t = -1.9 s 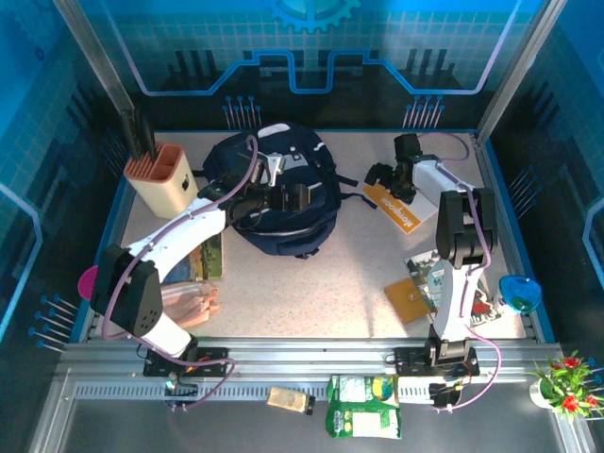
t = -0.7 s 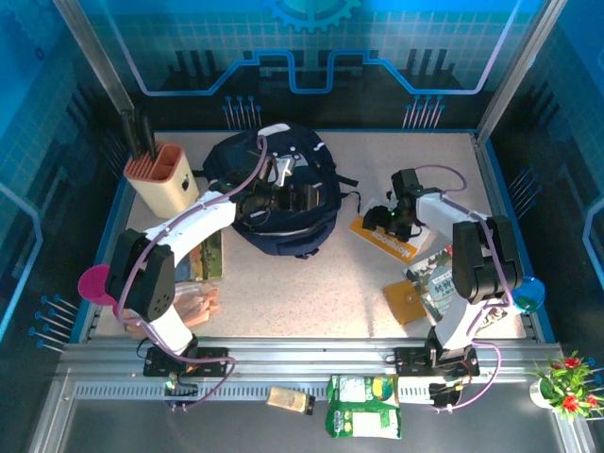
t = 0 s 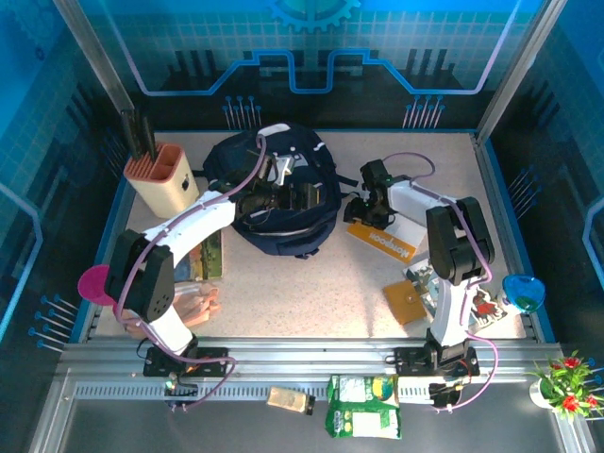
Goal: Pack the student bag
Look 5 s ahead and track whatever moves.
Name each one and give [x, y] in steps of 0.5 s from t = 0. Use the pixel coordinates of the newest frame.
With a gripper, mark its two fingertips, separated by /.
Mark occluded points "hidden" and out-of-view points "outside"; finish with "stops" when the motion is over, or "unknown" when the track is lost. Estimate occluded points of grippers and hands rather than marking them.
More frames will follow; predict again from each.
white and orange notebook: [388, 232] [385, 236] [382, 239] [378, 243] [369, 255] [366, 263] [366, 264] [365, 260] [361, 249] stops
robot's left gripper: [288, 198]/[315, 198] [289, 198]/[315, 198] [302, 198]/[328, 198] [313, 206]/[340, 204] [310, 206]/[337, 205] [312, 206]/[335, 205] [345, 242]/[355, 244] [345, 262]/[351, 263] [350, 266]/[360, 268] [339, 250]/[350, 251] [335, 253]/[348, 253]
robot's right gripper: [350, 221]/[368, 226] [346, 243]/[363, 245] [347, 261]/[366, 261] [345, 230]/[360, 234] [335, 247]/[350, 250] [340, 258]/[356, 261] [370, 264]/[385, 271] [372, 252]/[385, 259] [366, 227]/[378, 234] [370, 248]/[382, 256] [369, 252]/[382, 260]

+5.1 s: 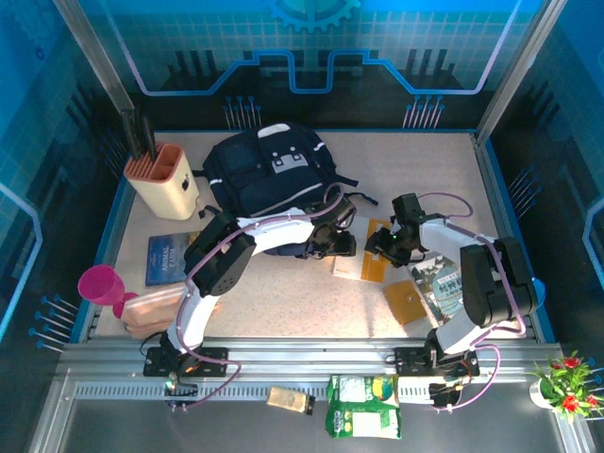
white and orange notebook: [362, 249] [365, 248] [369, 247] [366, 246] [355, 233] [317, 183] [306, 169] [306, 165] [322, 167] [374, 169] [394, 179]
robot's left gripper: [335, 253]/[349, 253] [341, 253]/[350, 252] [350, 248]/[360, 245] [340, 252]/[347, 251] [348, 241]/[348, 241] [305, 190]/[306, 190] [302, 175]/[302, 175] [302, 172]/[302, 172] [292, 188]/[299, 177] [275, 193]/[305, 193] [286, 199]/[305, 214]
robot's right gripper: [369, 252]/[382, 260] [369, 251]/[382, 260] [370, 251]/[381, 260] [370, 252]/[381, 260] [373, 238]/[387, 248] [354, 203]/[366, 220] [324, 190]/[328, 209] [321, 179]/[322, 191] [329, 182]/[329, 183] [379, 187]/[380, 187] [398, 196]/[399, 197]

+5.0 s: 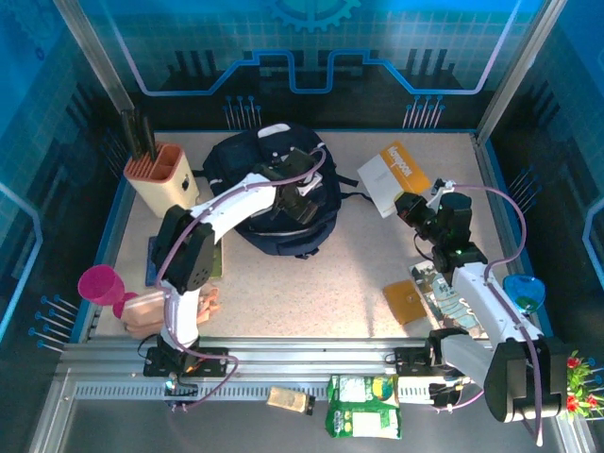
white and orange notebook: [394, 179] [392, 186] [390, 190] [388, 194] [387, 196] hidden hidden hidden hidden hidden hidden
grey-green picture book with red cartoon figure: [459, 292] [459, 292] [459, 292] [459, 292] [459, 292] [459, 292] [459, 292] [459, 292] [459, 292] [457, 291] [444, 278]
robot's left gripper: [286, 199]/[305, 214] [288, 203]/[300, 216] [293, 210]/[294, 212] [293, 181]/[294, 181] [302, 165]/[302, 165] [305, 158]/[305, 158] [302, 154]/[302, 155] [294, 156]/[295, 156] [276, 190]/[294, 193] [277, 187]/[304, 190] [286, 191]/[313, 195]
robot's right gripper: [398, 196]/[399, 197] [398, 202]/[398, 202] [397, 202]/[397, 203] [402, 204]/[402, 204] [370, 212]/[371, 213] [327, 199]/[328, 199] [300, 190]/[301, 191] [300, 197]/[311, 208] [355, 231]/[377, 242] [406, 251]/[430, 267] [397, 239]/[418, 256]

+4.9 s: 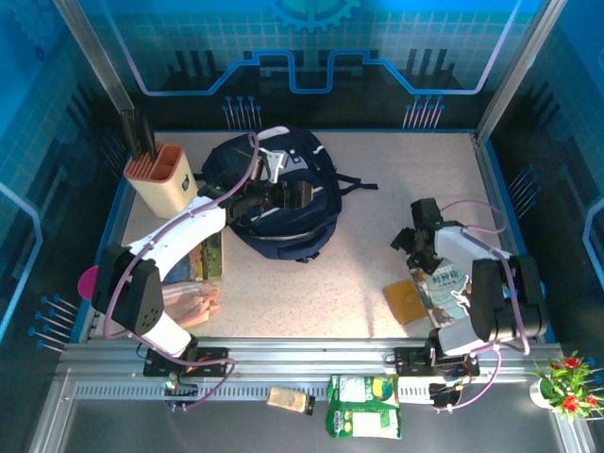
grey-green picture book with red cartoon figure: [449, 289] [423, 236] [423, 236] [414, 235] [404, 238] [402, 239] [400, 237] [398, 234] [394, 226] [369, 196] [318, 168]
robot's left gripper: [281, 190]/[309, 193] [307, 196]/[334, 198] [345, 220]/[372, 217] [363, 230]/[384, 227] [364, 235]/[380, 233] [366, 238]/[379, 236] [368, 239]/[382, 236] [381, 239]/[388, 237] [384, 241]/[385, 240] [362, 207]/[364, 206] [301, 184]/[302, 183]
robot's right gripper: [400, 248]/[422, 265] [382, 200]/[400, 215] [424, 219]/[445, 237] [415, 229]/[433, 247] [403, 230]/[421, 246] [401, 227]/[419, 240] [400, 229]/[417, 243] [399, 227]/[414, 241] [397, 226]/[411, 240] [396, 218]/[410, 234] [355, 206]/[365, 220]

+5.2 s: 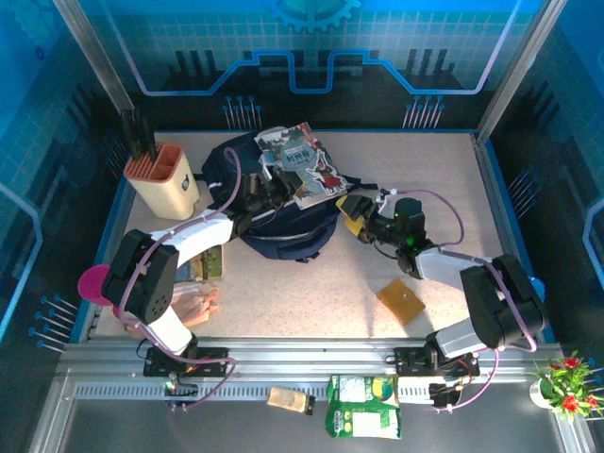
navy blue backpack: [277, 191] [277, 191] [277, 191] [277, 191] [277, 191] [277, 191] [276, 190] [276, 188] [284, 190] [291, 192] [295, 193]
grey-green picture book with red cartoon figure: [303, 165] [305, 158] [328, 160] [352, 162] [370, 169] [373, 172] [376, 175] [382, 177] [359, 184] [336, 192] hidden
robot's left gripper: [302, 181]/[303, 180] [306, 172]/[306, 171] [304, 179]/[306, 174] [271, 191]/[293, 187] [287, 207]/[308, 220] [290, 212]/[300, 223] [293, 215]/[295, 218] [291, 191]/[292, 191] [303, 171]/[303, 172] [315, 174]/[316, 174] [316, 173]/[317, 173]
robot's right gripper: [339, 203]/[346, 219] [319, 180]/[320, 194] [320, 183]/[320, 185] [361, 187]/[362, 188] [381, 193]/[381, 193] [382, 196]/[382, 196] [384, 197]/[384, 198] [392, 203]/[393, 203] [391, 219]/[392, 220] [354, 218]/[354, 219] [322, 208]/[323, 209]

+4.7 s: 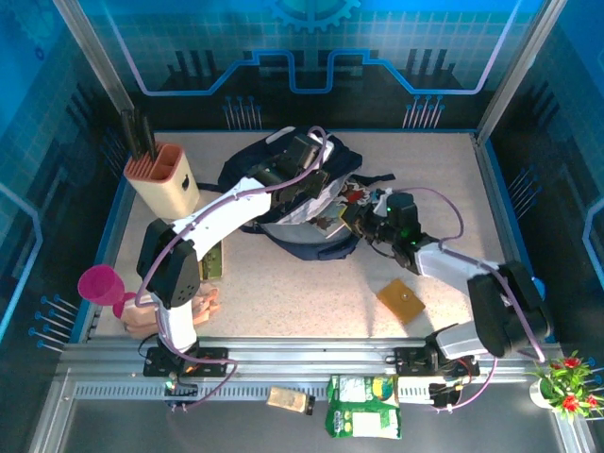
navy blue backpack: [294, 193] [295, 193] [296, 193] [296, 193] [298, 192] [301, 189] [309, 179] stops
blue and green animal book: [184, 258] [184, 258] [184, 258] [184, 258] [184, 258] [184, 258] [184, 258] [185, 257] [197, 256] [242, 255] [251, 259]
robot's left gripper: [317, 174]/[317, 174] [315, 172]/[316, 172] [312, 170]/[312, 170] [309, 182]/[318, 185] [260, 217]/[286, 215] [273, 206]/[297, 202] [246, 208]/[277, 204] [201, 242]/[232, 230] [212, 247]/[240, 237] [268, 260]/[297, 260] [230, 240]/[262, 230]
robot's right gripper: [340, 214]/[340, 215] [313, 205]/[314, 206] [308, 196]/[314, 206] [357, 202]/[366, 216] [370, 209]/[388, 222] [361, 211]/[379, 223] [353, 206]/[376, 218] [342, 205]/[366, 215] [342, 205]/[366, 215] [342, 205]/[366, 215] [306, 209]/[330, 210]

